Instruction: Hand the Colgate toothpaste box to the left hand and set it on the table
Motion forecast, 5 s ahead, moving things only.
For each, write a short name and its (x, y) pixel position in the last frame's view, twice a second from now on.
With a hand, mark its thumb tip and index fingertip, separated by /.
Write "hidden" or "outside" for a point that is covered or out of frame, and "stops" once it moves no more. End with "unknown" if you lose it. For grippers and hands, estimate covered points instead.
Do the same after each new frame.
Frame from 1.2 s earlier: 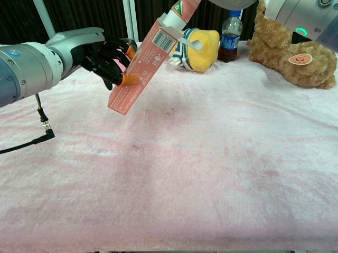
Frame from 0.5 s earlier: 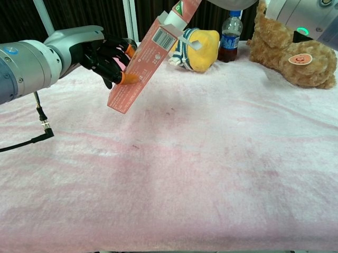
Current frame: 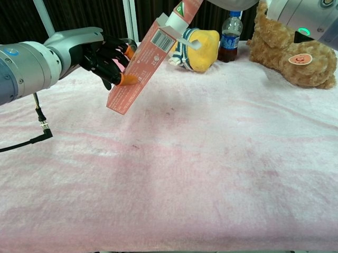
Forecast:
Colgate toothpaste box: (145, 64) (150, 64) (156, 63) (154, 57) (157, 47) (158, 35) (146, 18) (127, 44) (105, 89) (107, 120) (107, 120)
pink toothpaste tube: (188, 8) (192, 8) (195, 7) (189, 7) hidden hidden hidden hidden hidden hidden hidden
left robot hand: (137, 80)/(134, 57) (143, 79)/(139, 56) (148, 77)/(145, 55) (147, 73)/(144, 49) (154, 62)/(148, 37) (155, 51)/(148, 24) (144, 31)/(133, 3) (121, 57)/(117, 29) (94, 100)/(101, 68) (82, 121)/(97, 66) (67, 108)/(80, 42)

